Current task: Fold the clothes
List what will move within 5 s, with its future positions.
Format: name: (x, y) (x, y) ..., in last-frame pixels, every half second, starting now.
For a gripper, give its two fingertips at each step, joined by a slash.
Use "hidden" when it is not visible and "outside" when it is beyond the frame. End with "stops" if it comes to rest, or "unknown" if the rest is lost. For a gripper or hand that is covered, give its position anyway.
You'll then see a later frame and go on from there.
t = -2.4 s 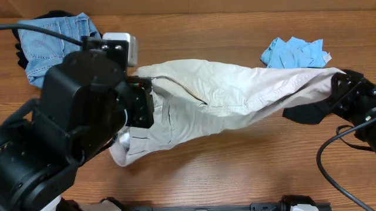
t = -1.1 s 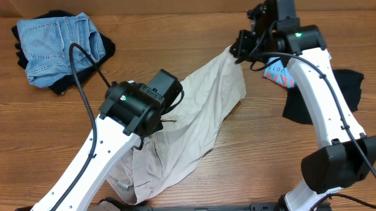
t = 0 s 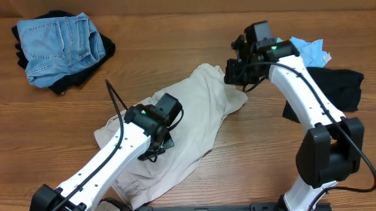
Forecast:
beige shorts: (170, 130) (170, 130) (172, 127) (176, 115) (181, 109) (183, 107) (180, 108) (172, 110) (164, 111) stops
robot's left gripper: (153, 150)/(153, 150) (156, 167)/(156, 167) (151, 165)/(151, 165) (146, 130)/(146, 130) (112, 99)/(112, 99) (165, 104)/(165, 104) (148, 110)/(148, 110) (110, 106)/(110, 106) (126, 94)/(126, 94) (91, 91)/(118, 80) (103, 91)/(123, 83)
robot's right gripper: (224, 81)/(224, 81) (215, 98)/(215, 98) (225, 94)/(225, 94) (245, 97)/(245, 97) (264, 99)/(264, 99) (234, 95)/(235, 95) (233, 104)/(233, 104) (257, 98)/(257, 98) (239, 88)/(240, 88) (231, 90)/(245, 94) (231, 90)/(246, 94)

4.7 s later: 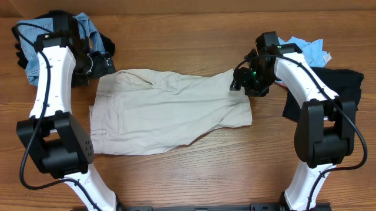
beige shorts: (164, 111) (164, 111) (160, 111) (164, 119) stops
robot's left gripper: (88, 82)/(114, 72) (115, 90)/(115, 90) (102, 99)/(102, 99) (102, 132)/(103, 132) (98, 117)/(98, 117) (105, 126)/(105, 126) stops
robot's right gripper: (231, 90)/(246, 94) (231, 90)/(246, 94) (233, 87)/(247, 92) (232, 87)/(247, 91) (232, 86)/(247, 90) (226, 84)/(243, 90) (212, 98)/(226, 109) (219, 100)/(234, 109) (245, 99)/(260, 108) (217, 101)/(233, 106) (215, 103)/(230, 109)

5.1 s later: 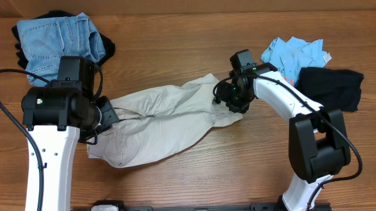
beige shorts: (163, 121) (163, 121) (172, 116) (176, 119) (173, 123) (173, 124) (171, 125) (171, 125) (171, 125) (168, 125) (166, 125)
robot's left gripper: (104, 125)/(106, 124) (106, 125)/(106, 124) (101, 144)/(101, 144) (109, 154)/(109, 154) (116, 168)/(117, 168) (107, 150)/(107, 150) (102, 148)/(114, 136) (92, 127)/(99, 122) (119, 144)/(119, 144) (104, 143)/(105, 142) (116, 121)/(117, 121)
robot's right gripper: (214, 103)/(229, 109) (222, 110)/(222, 110) (248, 76)/(248, 76) (262, 66)/(262, 66) (239, 59)/(239, 59) (221, 59)/(221, 59) (210, 61)/(223, 67) (216, 55)/(235, 63) (218, 63)/(233, 69) (218, 65)/(234, 71) (218, 66)/(235, 71)

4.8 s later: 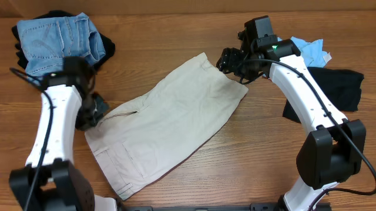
beige shorts: (166, 125) (166, 125) (167, 124) (168, 116) (174, 111) (178, 109) (178, 109) (167, 108) stops
robot's left gripper: (97, 123)/(97, 123) (143, 150)/(143, 150) (143, 151)/(144, 151) (135, 139)/(136, 138) (119, 101)/(122, 99) (134, 103)/(138, 101) (142, 130)/(144, 130) (126, 124)/(128, 123) (115, 112)/(142, 100) stops
robot's right gripper: (217, 66)/(235, 72) (219, 68)/(233, 72) (213, 90)/(213, 90) (218, 94)/(218, 94) (235, 102)/(235, 102) (246, 92)/(251, 95) (241, 91)/(241, 91) (241, 101)/(241, 101) (243, 85)/(270, 91) (231, 98)/(253, 102) (227, 106)/(240, 111)

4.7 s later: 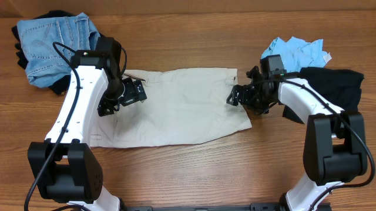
beige shorts: (167, 108) (171, 108) (178, 107) (175, 107) (167, 108) stops
robot's left gripper: (114, 112)/(142, 101) (114, 113)/(142, 101) (114, 114)/(142, 102) (114, 114)/(142, 102) (114, 114)/(142, 102) (114, 114)/(142, 103) (114, 114)/(142, 103) (114, 114)/(142, 102) (114, 114)/(142, 102) (116, 117)/(142, 107) (107, 108)/(132, 98)
robot's right gripper: (228, 102)/(248, 107) (231, 108)/(232, 108) (257, 96)/(258, 96) (221, 100)/(222, 100) (196, 107)/(196, 107) (188, 94)/(202, 95) (196, 112)/(200, 113) (192, 100)/(200, 101) (188, 120)/(195, 120) (220, 94)/(246, 98) (210, 107)/(234, 111)

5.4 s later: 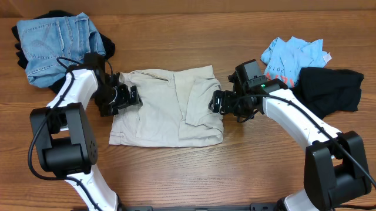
beige shorts: (166, 108) (166, 108) (166, 108) (173, 111) (157, 104) (173, 103) (186, 104) (206, 107) (209, 108) (213, 106) (215, 105)
robot's left gripper: (119, 113)/(142, 103) (107, 104)/(132, 97) (116, 107)/(139, 100) (134, 111)/(135, 111) (119, 95)/(120, 94) (167, 90)/(168, 90) (178, 89)/(180, 88) (201, 95)/(204, 95) (203, 100)/(221, 97) (226, 97)/(248, 97) (124, 64)/(155, 47)
robot's right gripper: (210, 107)/(233, 111) (210, 109)/(234, 113) (210, 109)/(233, 113) (210, 108)/(233, 112) (202, 110)/(223, 114) (189, 116)/(212, 120) (207, 107)/(230, 115) (224, 105)/(244, 114) (231, 100)/(253, 110) (262, 71)/(287, 83) (244, 74)/(244, 74)

